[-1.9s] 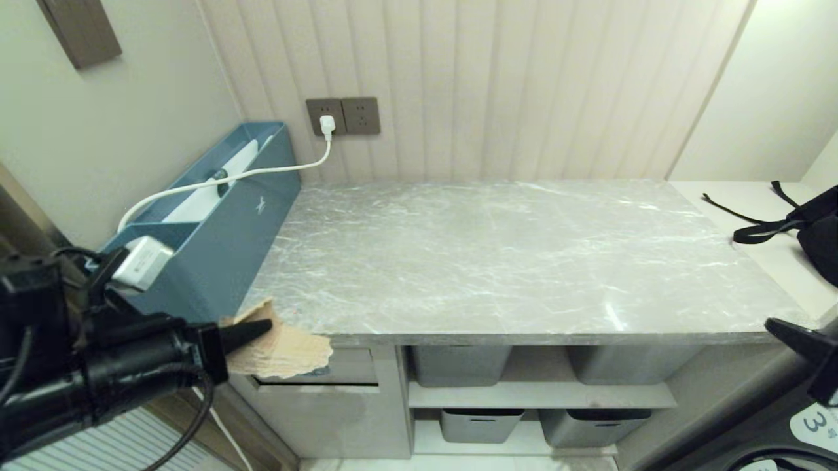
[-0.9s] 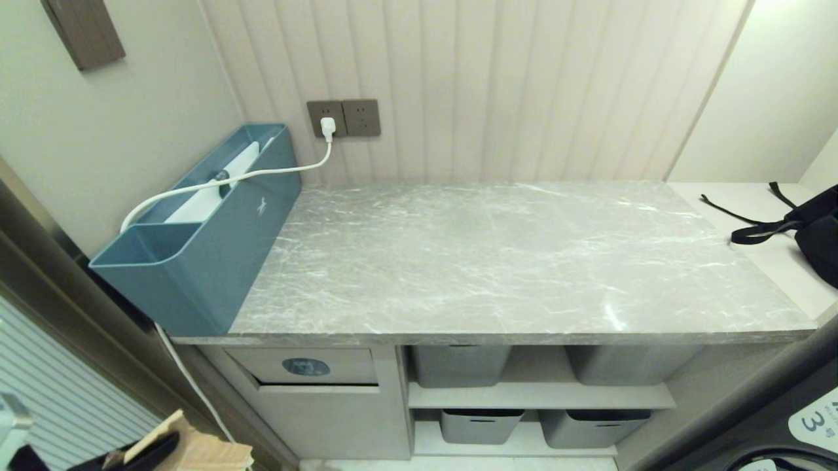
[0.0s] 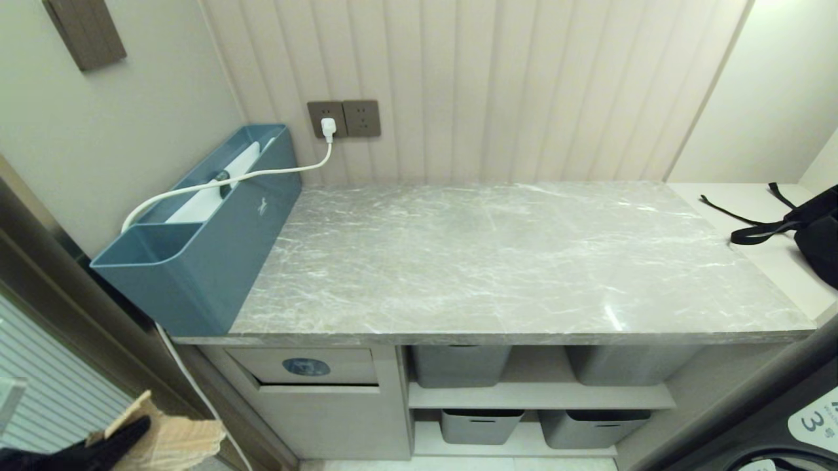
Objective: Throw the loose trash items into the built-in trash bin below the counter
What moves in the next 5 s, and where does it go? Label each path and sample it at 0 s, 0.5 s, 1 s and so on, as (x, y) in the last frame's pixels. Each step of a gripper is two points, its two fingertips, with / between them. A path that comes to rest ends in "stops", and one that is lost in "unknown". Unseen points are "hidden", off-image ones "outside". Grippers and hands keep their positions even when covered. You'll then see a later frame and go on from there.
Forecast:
torn brown cardboard piece: (157, 441) (148, 420) (135, 444) (135, 456) (169, 432) (192, 424) (212, 389) (230, 361) (245, 325) (248, 296) (251, 275)
trash bin flap with blue sticker: (305, 366) (305, 366) (305, 366) (303, 360) (296, 349) (285, 330) (271, 304) (255, 275) (240, 247) (234, 237) (236, 234)
robot's left gripper: (142, 413)/(145, 413) (123, 384)/(125, 383) (109, 435)/(112, 434) (106, 445)/(108, 444) (156, 402)/(158, 403) (185, 398)/(187, 399) (204, 361)/(206, 362) (220, 337)/(222, 337) (236, 314)/(238, 314) (238, 275)/(240, 276) (235, 257)/(237, 257)

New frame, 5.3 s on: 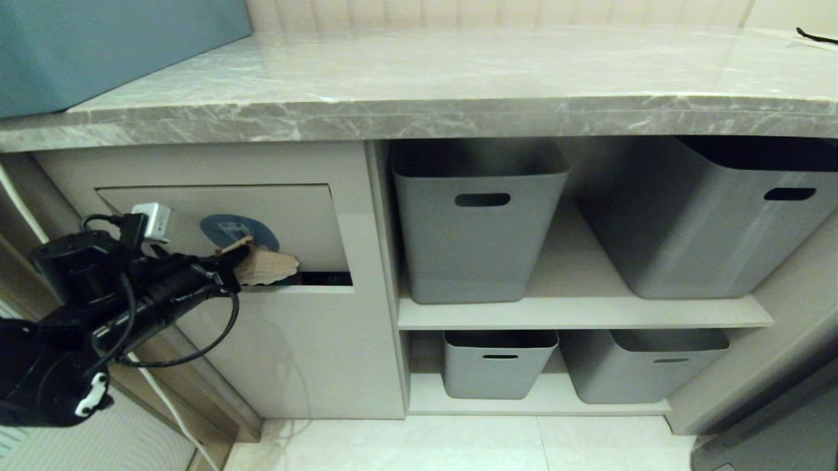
robot's left gripper: (245, 248)/(247, 248) (253, 252)/(273, 252) (247, 245)/(284, 245) (241, 258)/(286, 258) (218, 279)/(250, 278) (147, 293)/(149, 293) (90, 422)/(92, 422) outside outside outside outside

